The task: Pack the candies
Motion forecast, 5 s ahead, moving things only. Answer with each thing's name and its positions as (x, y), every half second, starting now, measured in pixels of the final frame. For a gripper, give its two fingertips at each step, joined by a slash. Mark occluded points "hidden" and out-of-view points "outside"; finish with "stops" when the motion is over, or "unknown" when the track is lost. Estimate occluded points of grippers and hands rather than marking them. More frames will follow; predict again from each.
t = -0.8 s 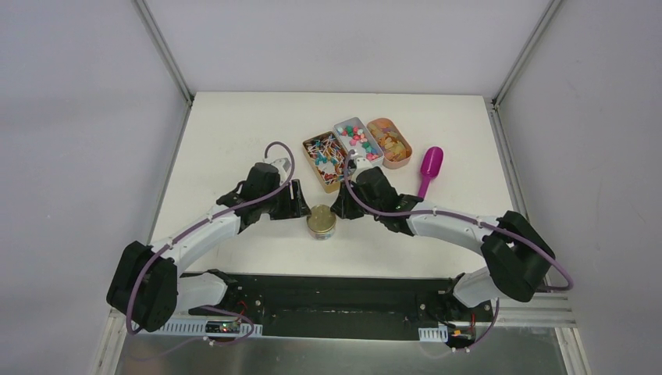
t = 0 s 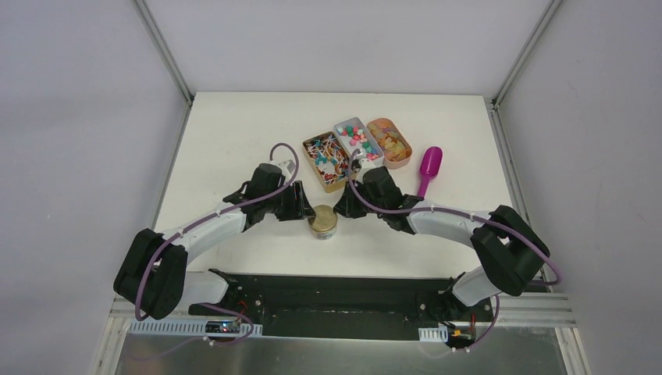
robot's right gripper: (335, 208)/(338, 207) (337, 196)/(345, 196) (333, 214)/(340, 214) (335, 217)/(338, 217) (332, 216)/(335, 216) (331, 215)/(335, 215) (331, 217)/(333, 217) (328, 216)/(333, 215) (329, 226)/(332, 226) stops

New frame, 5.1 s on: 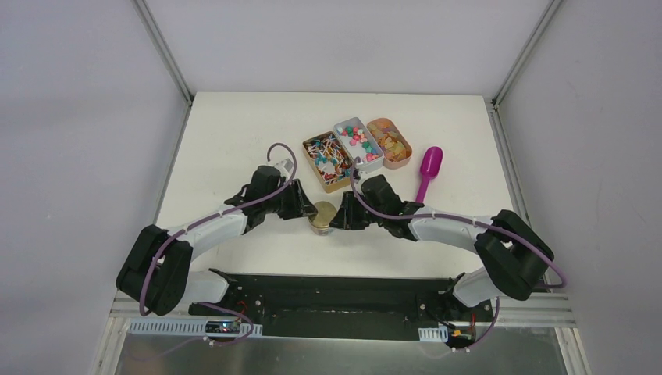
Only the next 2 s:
robot's left gripper: (308, 214)/(316, 212) (304, 196)/(319, 195) (280, 162)/(307, 165) (256, 162)/(285, 167) (252, 169)/(281, 174)
robot's right gripper: (330, 224)/(335, 223) (326, 209)/(346, 205) (357, 186)/(385, 180) (399, 179)/(430, 177) (411, 184)/(441, 182)

